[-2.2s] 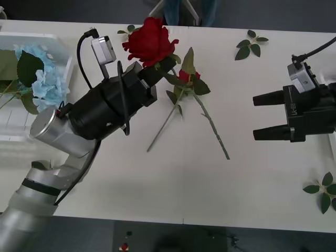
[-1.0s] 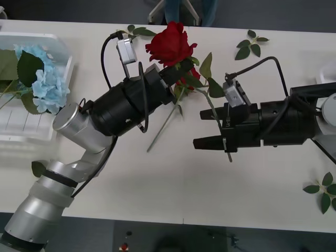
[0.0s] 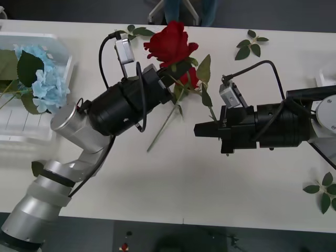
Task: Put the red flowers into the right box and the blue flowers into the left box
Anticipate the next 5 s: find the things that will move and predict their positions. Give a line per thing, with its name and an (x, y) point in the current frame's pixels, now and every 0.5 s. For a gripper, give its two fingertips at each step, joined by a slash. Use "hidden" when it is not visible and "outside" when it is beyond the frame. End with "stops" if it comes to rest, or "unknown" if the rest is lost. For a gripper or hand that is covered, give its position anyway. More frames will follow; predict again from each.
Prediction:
red rose: (188, 77) hidden hidden hidden hidden hidden (333, 96) (333, 96) hidden hidden hidden
red rose: (179, 96) (179, 96) (179, 96) (179, 96) (179, 96) (179, 96) (179, 96) (178, 95) (166, 103) (150, 116) (144, 120)
robot's left gripper: (188, 60)/(187, 59) (155, 84)/(149, 77) (127, 102)/(117, 93) (163, 83)/(144, 74) (178, 94)/(155, 86) (191, 102)/(168, 91) (185, 114)/(164, 101) (174, 115)/(166, 110) (164, 117)/(164, 117) (136, 139)/(134, 137) (143, 132)/(122, 119)
robot's right gripper: (194, 130)/(194, 129) (216, 116)/(216, 116) (322, 96)/(322, 96) outside outside outside outside (327, 91)/outside (302, 110)/(306, 90) (282, 114)/(284, 91) (282, 114)/(283, 91)

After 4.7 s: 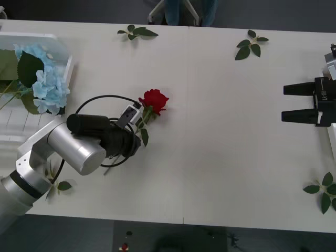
red rose: (144, 120) (144, 120) (144, 121) (141, 114) (127, 79) (113, 45) (142, 47) (189, 51) (201, 55) (199, 56) (205, 54)
robot's left gripper: (138, 141)/(129, 134) (150, 124)/(128, 110) (160, 123)/(139, 111) (150, 122)/(148, 121) (154, 84)/(153, 83) (117, 33)/(117, 33) (137, 36)/(137, 36) (199, 40)/(199, 39) (210, 55)/(210, 55) (208, 57)/(208, 57) (209, 57)/(204, 55)
robot's right gripper: (282, 114)/(284, 91) (282, 113)/(283, 90) (282, 113)/(283, 90) (282, 113)/(283, 90) (283, 116)/(282, 93) (273, 136)/(259, 114) (256, 133)/(239, 118) (222, 131)/(215, 117) (191, 124)/(193, 109) (190, 121)/(191, 117) (191, 117)/(191, 117)

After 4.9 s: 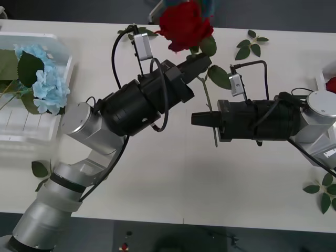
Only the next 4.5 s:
red rose: (196, 57) (240, 44) (266, 37) hidden hidden hidden hidden hidden hidden hidden
robot's left gripper: (208, 56)/(206, 56) (178, 78)/(168, 69) (106, 91)/(102, 80) (101, 102)/(101, 88) (122, 95)/(120, 79) stops
robot's right gripper: (191, 118)/(191, 117) (202, 106)/(202, 106) (309, 79)/(310, 79) outside outside outside outside (291, 92)/(303, 78) (260, 95)/(267, 70) (233, 110)/(235, 82)

